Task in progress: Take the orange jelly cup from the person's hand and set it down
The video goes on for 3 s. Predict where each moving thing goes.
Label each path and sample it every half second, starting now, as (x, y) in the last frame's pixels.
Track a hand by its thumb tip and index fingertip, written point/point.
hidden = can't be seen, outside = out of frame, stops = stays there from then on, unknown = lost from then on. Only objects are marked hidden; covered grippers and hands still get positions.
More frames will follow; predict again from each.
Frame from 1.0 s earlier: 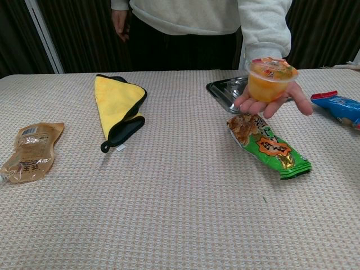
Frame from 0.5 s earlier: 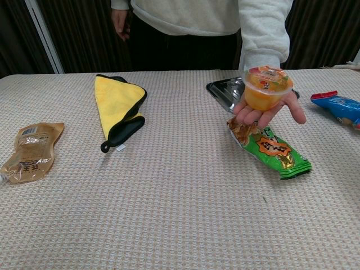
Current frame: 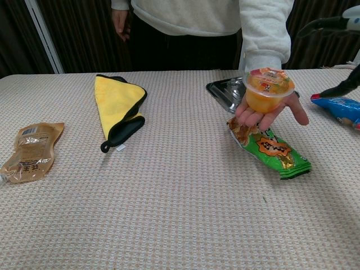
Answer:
orange jelly cup: (268, 90) (264, 89) (267, 86) (283, 72) hidden (359, 146) (350, 151)
five-fingered robot hand: (320, 96)/(298, 35) (277, 108)/(259, 60) (258, 103)/(246, 68) (268, 86)/(259, 54) outside outside outside
human hand on the right: (305, 123)/(262, 129) (302, 124)/(259, 127) (305, 124)/(262, 128) (304, 127)/(261, 135) (301, 126)/(256, 134) (299, 123)/(254, 132) (301, 118)/(255, 127)

